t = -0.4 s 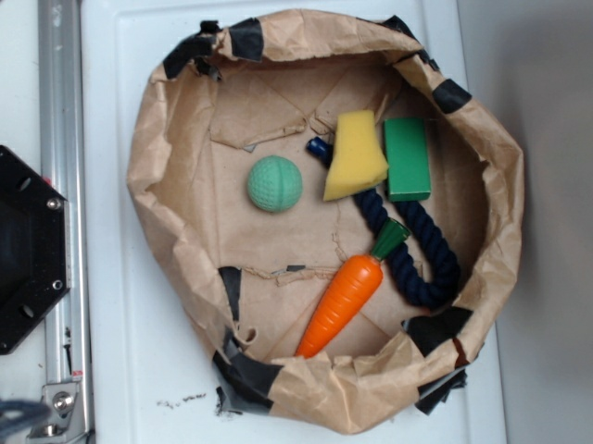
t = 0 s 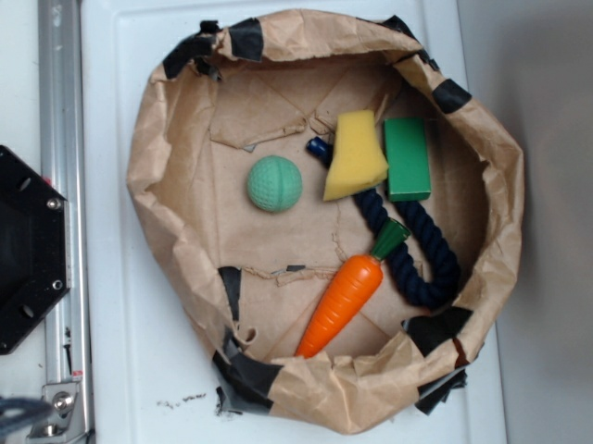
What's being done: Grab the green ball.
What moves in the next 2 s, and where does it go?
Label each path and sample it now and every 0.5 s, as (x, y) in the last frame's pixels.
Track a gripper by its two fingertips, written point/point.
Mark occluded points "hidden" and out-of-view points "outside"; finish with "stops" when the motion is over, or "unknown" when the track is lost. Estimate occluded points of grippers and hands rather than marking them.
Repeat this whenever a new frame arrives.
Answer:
green ball: (274, 183) (274, 183) (271, 182) (265, 202) (261, 214)
black robot gripper: outside (243, 222)/(233, 134) (289, 222)/(278, 137) (281, 254)/(279, 166) (276, 274)/(280, 183)

